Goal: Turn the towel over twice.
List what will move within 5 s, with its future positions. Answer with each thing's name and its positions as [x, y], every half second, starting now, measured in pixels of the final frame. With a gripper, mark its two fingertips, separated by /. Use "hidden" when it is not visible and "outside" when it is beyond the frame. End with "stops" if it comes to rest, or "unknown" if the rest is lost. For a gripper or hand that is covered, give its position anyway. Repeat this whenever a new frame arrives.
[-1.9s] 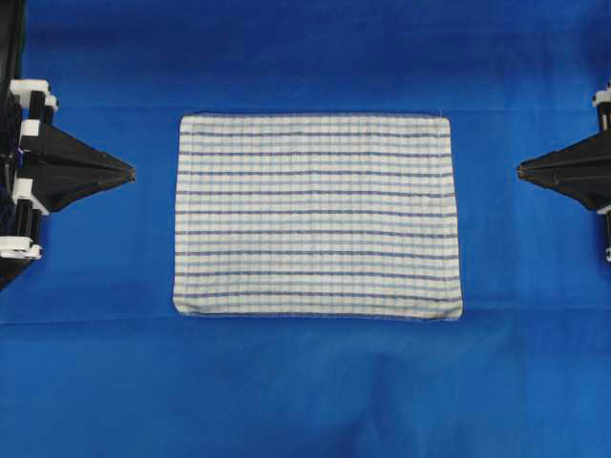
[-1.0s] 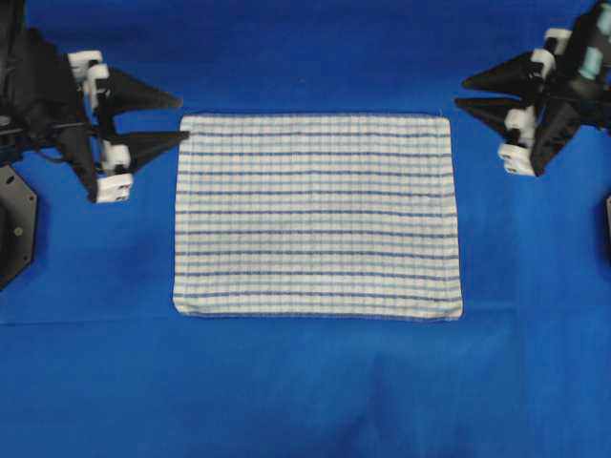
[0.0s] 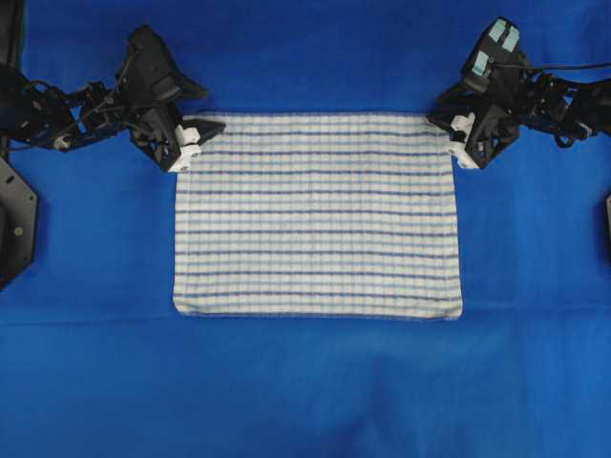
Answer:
blue-striped white towel: [316, 217] [317, 214] [316, 143] [316, 72] [312, 13] [330, 75] [330, 147] [325, 182] [325, 185] [328, 193] [329, 197]
robot's left gripper: [206, 83]/[227, 122] [206, 107]/[208, 110] [203, 49]/[205, 53] outside outside [200, 61]/[201, 67] [189, 201]/[189, 206] [187, 263]/[186, 268] [191, 269]/[190, 274] [196, 251]/[191, 296] [193, 235]/[188, 282]
robot's right gripper: [430, 130]/[451, 95] [434, 119]/[442, 104] [441, 57]/[451, 41] outside outside [488, 106]/[495, 85] [484, 222]/[488, 203] [469, 276]/[472, 257] [467, 279]/[470, 260] [462, 294]/[469, 245] [459, 270]/[458, 208]

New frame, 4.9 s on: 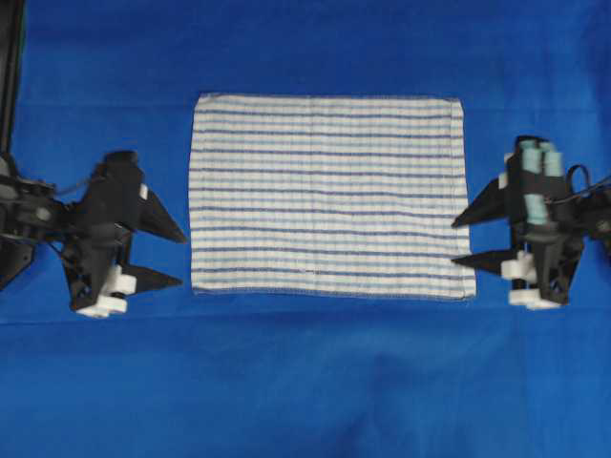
blue-striped white towel: [329, 197] [329, 197] [329, 197] [329, 197] [329, 197] [329, 196] [332, 179] [334, 124] [331, 69] [329, 91] [330, 173]
robot's left gripper: [194, 241]/[189, 287] [171, 172]/[166, 226] [170, 142]/[170, 195] [203, 96]/[215, 140] [217, 75]/[232, 112] [217, 84]/[221, 92] [215, 82]/[218, 86] [212, 13]/[215, 19] outside [180, 49]/[182, 57] [199, 222]/[199, 228]
robot's right gripper: [458, 278]/[458, 218] [476, 193]/[482, 124] [469, 163]/[482, 96] [437, 110]/[461, 60] [437, 116]/[461, 75] [447, 114]/[459, 94] [451, 105]/[461, 89] [465, 22]/[479, 5] outside [501, 67]/[515, 43] [477, 236]/[486, 214]

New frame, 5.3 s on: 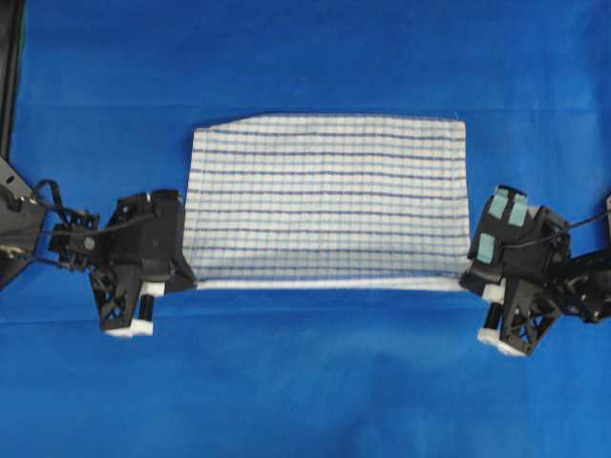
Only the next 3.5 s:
blue-striped white towel: [327, 202] [326, 210] [326, 218] [326, 226] stops
robot's left gripper: [203, 281]/[203, 288] [203, 299]/[202, 305] [217, 272]/[209, 322] [219, 228]/[209, 290] [146, 160]/[135, 233] [89, 151]/[82, 218] [92, 163]/[85, 227] [84, 172]/[76, 233]
robot's right gripper: [463, 291]/[470, 269] [461, 298]/[468, 277] [451, 305]/[466, 247] [467, 252]/[476, 187] [549, 158]/[570, 90] [568, 154]/[588, 97] [557, 161]/[578, 110] [544, 179]/[564, 130]

